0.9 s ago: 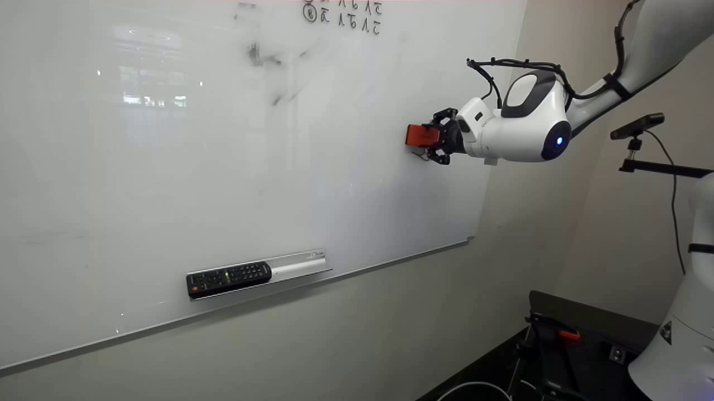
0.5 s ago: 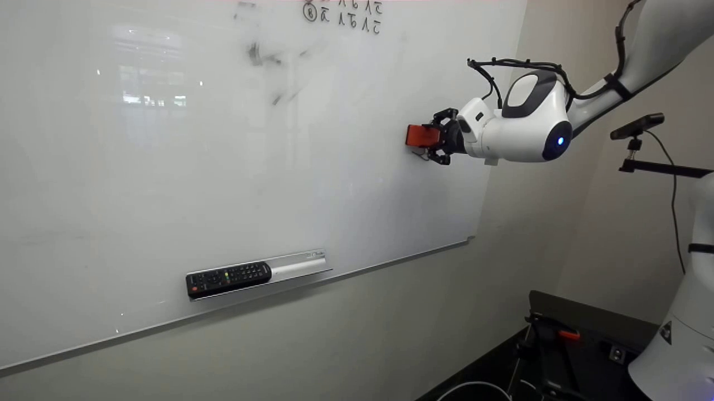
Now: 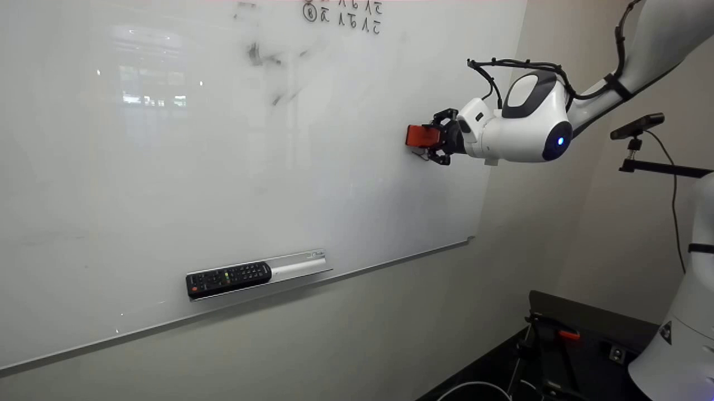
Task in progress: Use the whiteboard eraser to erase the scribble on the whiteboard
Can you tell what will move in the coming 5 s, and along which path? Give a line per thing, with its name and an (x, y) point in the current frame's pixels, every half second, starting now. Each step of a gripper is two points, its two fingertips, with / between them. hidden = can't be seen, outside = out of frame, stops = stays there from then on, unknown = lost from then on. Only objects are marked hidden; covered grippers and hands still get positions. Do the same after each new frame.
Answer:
red whiteboard eraser: (423, 136) (432, 142) (431, 141) (426, 154) (423, 171) (428, 159) (431, 152) (431, 149) (431, 146) (423, 165) (408, 187)
gripper: (424, 129)/(422, 147) (436, 135)/(434, 153) (435, 124)/(432, 142) (426, 136)/(426, 154) (422, 167)/(424, 184) (424, 162)/(426, 179) (440, 123)/(438, 140) (459, 83)/(453, 101) (433, 132)/(431, 151) (416, 169)/(418, 188) (413, 173)/(415, 193)

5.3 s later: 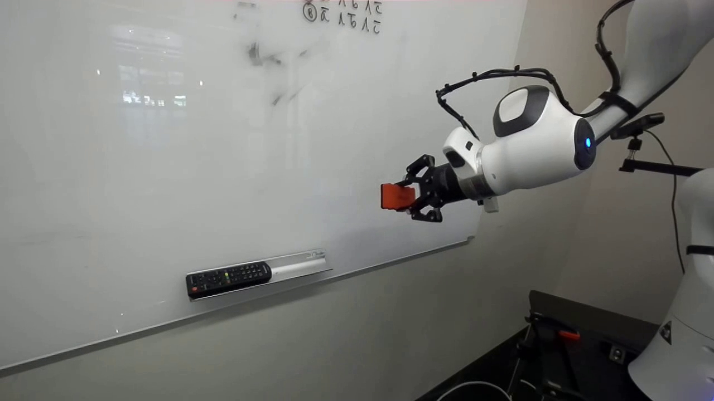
red whiteboard eraser: (398, 197) (370, 218) (341, 238) (330, 241) (322, 241) (310, 249) (298, 256) (296, 260) stops
gripper: (398, 188)/(401, 210) (358, 217)/(361, 240) (337, 232)/(340, 254) (334, 228)/(337, 250) (322, 231)/(327, 252) (310, 238)/(317, 258) (297, 245)/(303, 266) (294, 253)/(299, 273) (291, 250)/(298, 275) (288, 240)/(297, 275) (297, 231)/(311, 268)

